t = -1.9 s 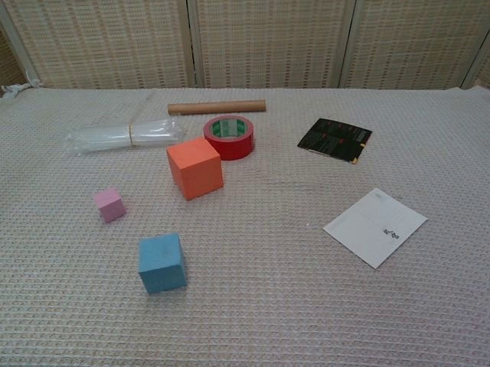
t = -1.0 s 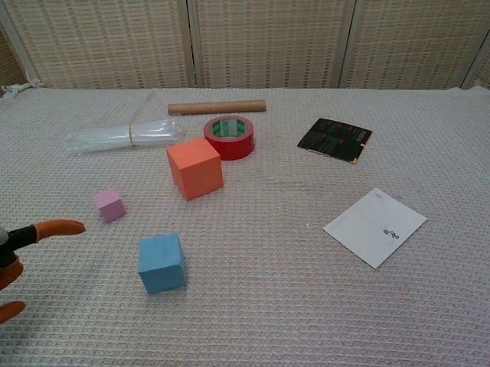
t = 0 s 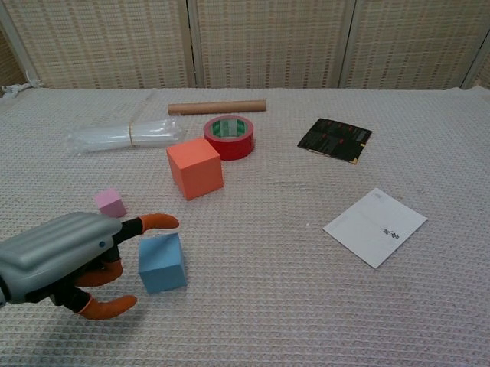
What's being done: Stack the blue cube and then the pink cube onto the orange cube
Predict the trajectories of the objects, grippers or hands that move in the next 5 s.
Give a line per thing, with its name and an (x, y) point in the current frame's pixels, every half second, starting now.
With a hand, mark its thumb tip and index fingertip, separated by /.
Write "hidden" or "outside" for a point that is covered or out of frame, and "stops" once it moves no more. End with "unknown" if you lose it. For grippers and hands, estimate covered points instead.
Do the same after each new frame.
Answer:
blue cube: (162, 263) (162, 263) (158, 254) (147, 217) (158, 163) (185, 144) (197, 138) (196, 140) (194, 139) (193, 138) (191, 137)
robot hand with orange fingertips: (136, 299)/(178, 224) (145, 287)/(178, 232) (145, 273)/(171, 224) (133, 235)/(158, 188) (148, 176)/(166, 135) (178, 154)/(190, 118) (192, 147)/(201, 113) (191, 150)/(200, 116) (189, 150)/(200, 115) (188, 149)/(199, 114) (185, 149)/(196, 114)

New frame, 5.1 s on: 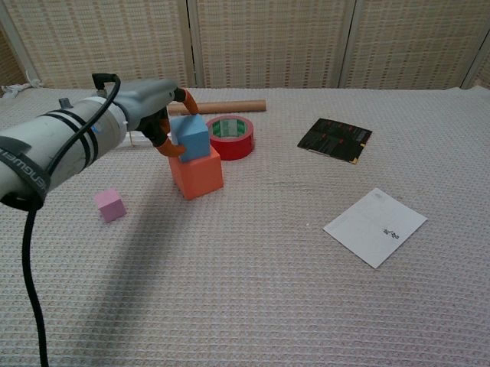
pink cube: (110, 205) (110, 205) (110, 205) (110, 205) (110, 205) (110, 205) (110, 205) (111, 205) (110, 198) (115, 161) (154, 120)
robot hand with orange fingertips: (185, 149)/(195, 114) (188, 148)/(201, 102) (133, 176)/(151, 125) (108, 210)/(121, 165) (106, 221)/(115, 183) (111, 218)/(117, 189) (110, 216)/(114, 191) (110, 215)/(112, 191) (108, 207)/(111, 182) (112, 171)/(117, 145) (152, 129)/(156, 103)

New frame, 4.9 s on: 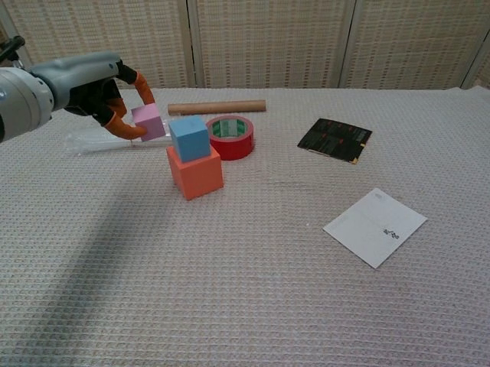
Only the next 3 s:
pink cube: (149, 122) (176, 112) (183, 113) (187, 114) (188, 115) stops
robot hand with orange fingertips: (146, 131)/(151, 106) (175, 120)/(178, 95) (182, 122)/(186, 97) (186, 122)/(189, 98) (187, 123)/(190, 99) (187, 120)/(194, 95) (184, 118)/(194, 92)

